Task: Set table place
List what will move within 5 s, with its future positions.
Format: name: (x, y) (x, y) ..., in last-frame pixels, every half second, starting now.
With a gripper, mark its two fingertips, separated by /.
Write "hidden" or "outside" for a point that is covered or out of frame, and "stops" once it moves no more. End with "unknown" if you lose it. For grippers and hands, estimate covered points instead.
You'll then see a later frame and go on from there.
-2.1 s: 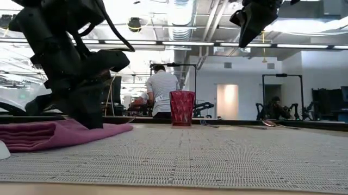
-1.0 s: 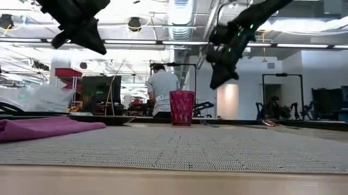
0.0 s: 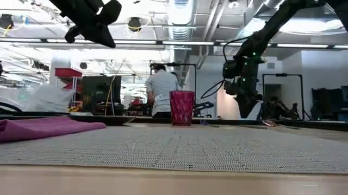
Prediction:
red plastic cup: (182, 108) (179, 108) (177, 107) (173, 107) (167, 107) (160, 106) stops
iridescent table knife: (250, 127) (249, 127) (248, 127) (246, 127) (243, 128) (239, 128) (238, 128) (238, 128) (238, 128) (238, 128) (244, 129)
left gripper: (113, 48)/(115, 45) (111, 50)/(114, 47) (109, 52)/(112, 49) (108, 53)/(111, 50) (109, 53)/(112, 51) (109, 53)/(112, 51) (117, 55)/(120, 52) (112, 80)/(115, 77) (111, 86)/(114, 83) (112, 86)/(115, 83) (118, 84)/(121, 81)
right gripper: (244, 119)/(241, 117) (247, 120)/(244, 118) (249, 121)/(247, 120) (247, 121)/(245, 120) (238, 119)/(236, 118) (229, 118)/(227, 116) (220, 102)/(219, 100) (230, 115)/(229, 113) (232, 121)/(230, 119) (232, 124)/(230, 123) (235, 123)/(233, 121)

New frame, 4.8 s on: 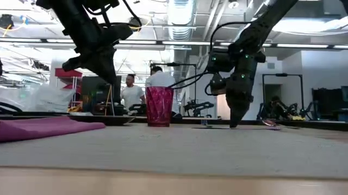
grey woven placemat: (173, 150) (176, 155) (177, 154) (177, 154) (177, 158) (176, 160) (176, 160) (177, 160) (177, 161) (174, 162) (174, 162)
folded purple napkin: (42, 128) (43, 128) (45, 128) (46, 128) (46, 127) (46, 127) (46, 127) (48, 127) (51, 127) stops
iridescent table knife: (239, 128) (253, 129) (254, 129) (254, 129) (276, 132) (295, 134) (295, 134) (299, 134) (301, 135) (298, 136) (298, 136)
left gripper: (114, 86)/(116, 83) (123, 80)/(127, 77) (127, 116)/(131, 114) (129, 131)/(134, 129) (129, 131)/(134, 129) (129, 131)/(134, 129) (129, 131)/(134, 129) (133, 131)/(138, 129) (136, 131)/(140, 129) stops
right gripper: (233, 128)/(231, 127) (239, 115)/(236, 113) (236, 115)/(234, 113) (232, 124)/(229, 122) (242, 118)/(239, 115) (287, 107)/(283, 105) (312, 134)/(308, 133) (307, 134)/(304, 133) (302, 134)/(298, 132) (300, 133)/(296, 131) (326, 137)/(322, 135)

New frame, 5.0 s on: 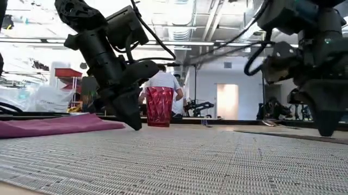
iridescent table knife: (298, 136) (298, 136) (306, 141) (303, 142) stops
left gripper: (136, 131)/(141, 128) (137, 130)/(142, 127) (138, 129)/(143, 127) (139, 129)/(144, 126) (140, 129)/(144, 126) (141, 128)/(146, 125) stops
right gripper: (326, 137)/(322, 135) (347, 140)/(345, 137) (345, 149)/(337, 145) (315, 134)/(311, 131) (297, 135)/(293, 133) (300, 135)/(296, 133) (287, 131)/(283, 128) (289, 129)/(286, 127) (285, 126)/(281, 123) (302, 133)/(298, 131) (295, 135)/(291, 133)

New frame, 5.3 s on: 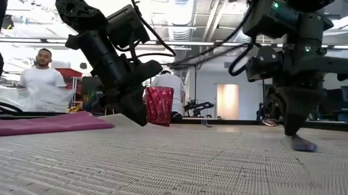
iridescent table knife: (301, 144) (294, 145) (294, 145) (294, 145) (294, 145) (294, 145) (290, 148) (288, 152) (289, 156) stops
left gripper: (143, 126)/(147, 123) (143, 126)/(147, 123) (144, 125)/(148, 122) (144, 125)/(148, 122) (144, 125)/(148, 122) (144, 125)/(148, 122) (144, 125)/(148, 122) (145, 124)/(149, 121) (146, 124)/(150, 120) (147, 123)/(151, 120) (162, 111)/(165, 107)
right gripper: (290, 136)/(287, 134) (280, 125)/(276, 122) (302, 134)/(297, 132) (304, 134)/(299, 132) (297, 134)/(294, 132) (291, 136)/(288, 134) (289, 140)/(285, 137) (283, 134)/(279, 131) (276, 122)/(272, 118) (295, 123)/(290, 120) (320, 127)/(315, 124)

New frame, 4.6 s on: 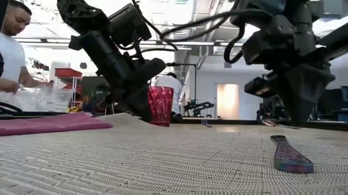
grey woven placemat: (169, 162) (169, 162) (169, 162) (169, 162) (182, 156) (186, 148) stops
folded purple napkin: (52, 125) (52, 125) (52, 125) (52, 125) (59, 122) (62, 122) (60, 124) (58, 125) (59, 125) stops
iridescent table knife: (290, 157) (290, 157) (290, 157) (290, 157) (288, 153) (290, 145) (298, 143) (305, 144) (305, 143) stops
left gripper: (147, 123)/(152, 120) (165, 105)/(169, 102) (173, 89)/(177, 87) (146, 114)/(150, 112) (139, 126)/(144, 125) (148, 133)/(153, 131) (153, 133)/(157, 131) (154, 134)/(159, 132) (156, 134)/(161, 132) (162, 133)/(167, 131) (164, 134)/(169, 131)
right gripper: (300, 124)/(295, 121) (323, 130)/(317, 127) (332, 142)/(327, 140) (326, 135)/(321, 133) (293, 120)/(288, 117) (277, 124)/(272, 122) (279, 129)/(274, 126) (284, 132)/(279, 130) (280, 136)/(276, 134) (260, 124)/(256, 122) (265, 109)/(260, 106)

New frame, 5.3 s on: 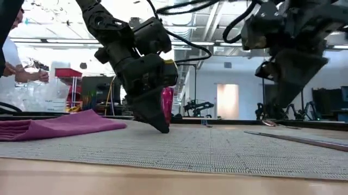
left gripper: (164, 134)/(169, 131) (170, 132)/(175, 129) (170, 132)/(175, 129) (170, 132)/(175, 129) (170, 132)/(175, 129) (171, 132)/(175, 129) (172, 131)/(176, 128) stops
right gripper: (281, 111)/(275, 108) (336, 118)/(329, 114) (347, 130)/(347, 126) (347, 142)/(347, 138) (330, 138)/(324, 135) (347, 141)/(347, 136) (347, 132)/(347, 128) (347, 123)/(347, 119) (347, 130)/(347, 126) (347, 145)/(347, 141) (346, 145)/(341, 142)

